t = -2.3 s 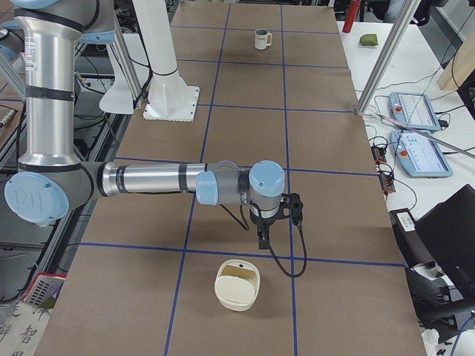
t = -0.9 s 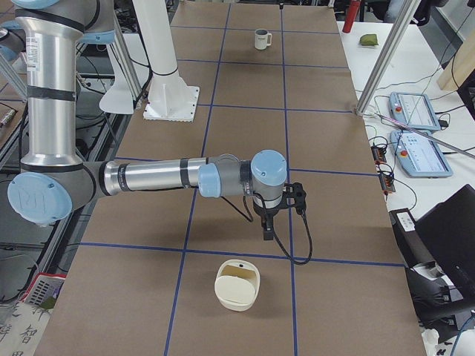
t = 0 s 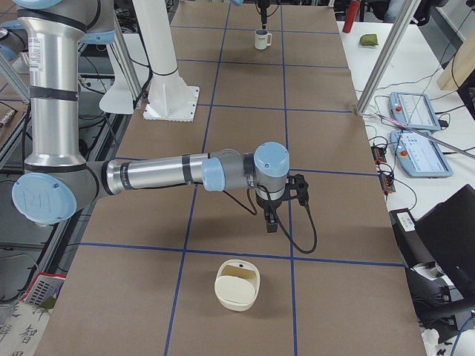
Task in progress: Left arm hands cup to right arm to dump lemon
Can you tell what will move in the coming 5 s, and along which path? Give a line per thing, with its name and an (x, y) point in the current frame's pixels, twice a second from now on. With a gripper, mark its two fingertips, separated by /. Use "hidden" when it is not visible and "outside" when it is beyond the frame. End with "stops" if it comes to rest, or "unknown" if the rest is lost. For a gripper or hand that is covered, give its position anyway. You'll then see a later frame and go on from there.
white mug: (262, 39) (262, 40) (261, 41) (263, 40) (272, 33) (279, 39) (286, 45) (293, 50) (293, 60) (293, 70) (289, 77)
robot's left gripper: (263, 24)/(264, 30) (261, 28)/(261, 36) (262, 32)/(262, 36) (260, 34)/(260, 35) (271, 27)/(271, 27) (285, 21)/(286, 21) (292, 27)/(292, 27) (290, 43)/(290, 43) (291, 54)/(292, 54) (290, 63)/(290, 63) (285, 71)/(286, 71)
robot's right gripper: (266, 203)/(270, 228) (266, 201)/(270, 226) (266, 200)/(270, 225) (277, 188)/(283, 212) (288, 166)/(295, 189) (297, 134)/(306, 152) (294, 108)/(306, 121) (283, 90)/(294, 101) (271, 83)/(282, 91) (266, 82)/(277, 89) (266, 80)/(276, 88)

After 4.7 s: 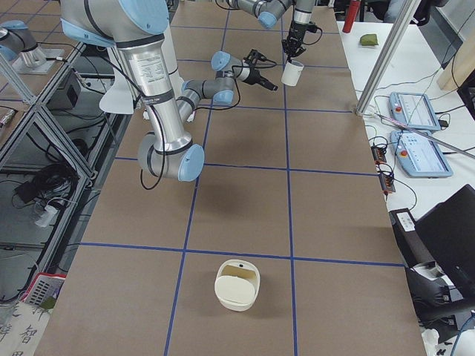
white mug: (292, 73) (287, 80) (282, 81) (278, 82) (275, 82) (273, 82) (272, 83) (272, 83) (273, 84) (278, 106) (283, 127)
robot's left gripper: (288, 66)/(288, 67) (283, 72)/(284, 72) (278, 72)/(279, 73) (275, 73)/(275, 73) (272, 73)/(273, 74) (270, 74)/(270, 74) (269, 74)/(270, 75) (267, 70)/(275, 75) (272, 65)/(283, 71) (282, 59)/(294, 64) (286, 55)/(298, 60)
robot's right gripper: (266, 81)/(277, 88) (266, 80)/(276, 88) (266, 80)/(277, 88) (267, 81)/(277, 88) (268, 81)/(278, 88) (268, 81)/(278, 89) (269, 81)/(278, 88) (269, 80)/(277, 89) (270, 80)/(278, 88) (277, 91)/(284, 100) (291, 122)/(298, 133)

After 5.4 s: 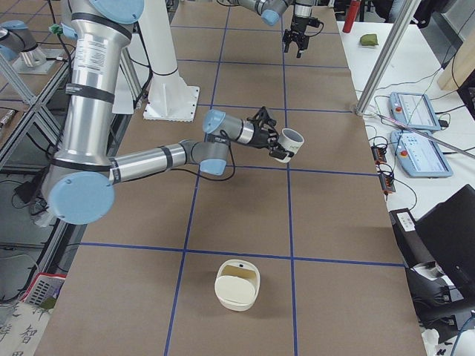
white mug: (288, 145) (273, 169) (258, 192) (249, 211) (247, 223) (246, 233) (249, 234) (252, 235) (248, 237) (246, 237) (243, 236)
yellow lemon slice: hidden hidden hidden (247, 214) (244, 225) (242, 234) hidden hidden hidden hidden (244, 258)
robot's left gripper: (286, 54)/(298, 59) (286, 54)/(297, 59) (286, 54)/(297, 58) (285, 53)/(297, 58) (286, 53)/(297, 57) (287, 49)/(298, 53) (289, 45)/(300, 49) stops
robot's right gripper: (284, 146)/(291, 160) (266, 178)/(273, 196) (254, 194)/(260, 215) (242, 205)/(247, 228) (244, 209)/(246, 234) (248, 219)/(246, 242) (256, 223)/(250, 242) (260, 226)/(252, 239) (258, 232)/(249, 240) (255, 233)/(245, 236) (253, 232)/(244, 231)

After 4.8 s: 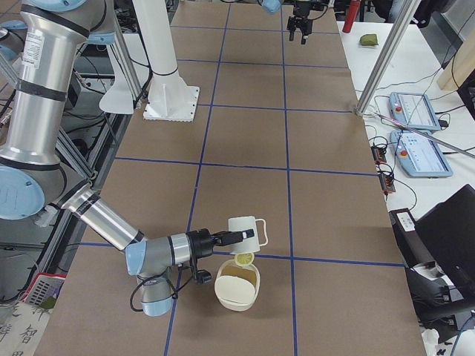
white mug: (244, 235) (241, 238) (237, 241) (236, 242) (238, 239) (239, 237) (244, 231) (257, 217) (276, 205) (298, 192) (307, 165)
robot's right gripper: (254, 232)/(245, 232) (252, 232)/(242, 229) (252, 236)/(243, 232) (245, 241)/(238, 237) (248, 232)/(242, 234) (246, 228)/(243, 238) (245, 221)/(245, 239) (255, 205)/(257, 229) (285, 182)/(288, 207) (313, 178)/(318, 202) (326, 164)/(334, 180)

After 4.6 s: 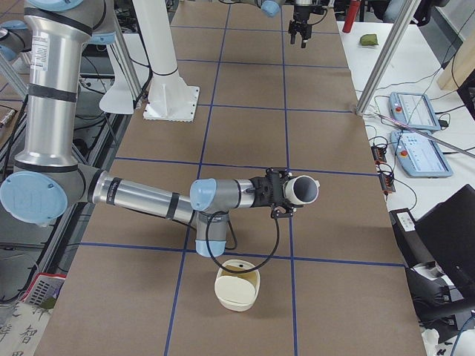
white mug: (301, 191) (308, 162) (315, 133) (311, 113) (302, 95) (296, 84) (293, 82) (291, 79) stops
robot's left gripper: (293, 46)/(302, 50) (293, 46)/(302, 50) (292, 47)/(301, 50) (291, 49)/(300, 53) (290, 52)/(299, 56) (291, 53)/(299, 56) (288, 54)/(295, 55) (286, 61)/(292, 62) (289, 66)/(295, 67) (290, 70)/(293, 70) (289, 71)/(292, 72)
robot's right gripper: (315, 178)/(321, 201) (325, 161)/(333, 176) (318, 134)/(327, 141) (308, 109)/(316, 112) (300, 93)/(307, 95) (293, 85)/(299, 87) (290, 83)/(296, 84) (290, 80)/(296, 81) stops

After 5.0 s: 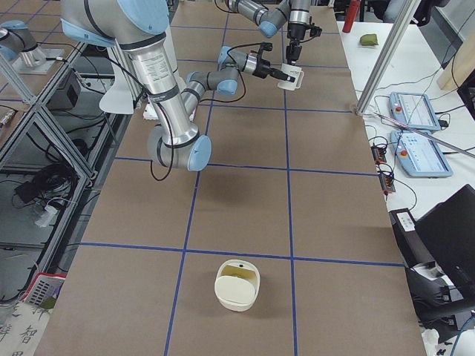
white mug: (290, 77) (290, 77) (290, 77) (291, 76) (298, 70) (305, 64) (313, 57) (333, 33) (325, 29) (314, 25) (307, 23)
robot's left gripper: (289, 71)/(292, 72) (288, 72)/(290, 73) (288, 73)/(289, 73) (289, 73)/(289, 73) (292, 71)/(292, 71) (303, 61)/(303, 61) (318, 42)/(319, 42) (328, 31)/(329, 31) (332, 22)/(332, 22) (320, 19)/(320, 19) (299, 18)/(299, 18)
robot's right gripper: (290, 78)/(295, 81) (290, 78)/(295, 81) (290, 78)/(295, 81) (289, 78)/(294, 80) (289, 79)/(294, 81) (289, 79)/(294, 81) (289, 77)/(295, 80) (301, 76)/(308, 81) (319, 82)/(328, 92) (321, 91)/(330, 106) (312, 109)/(319, 128)

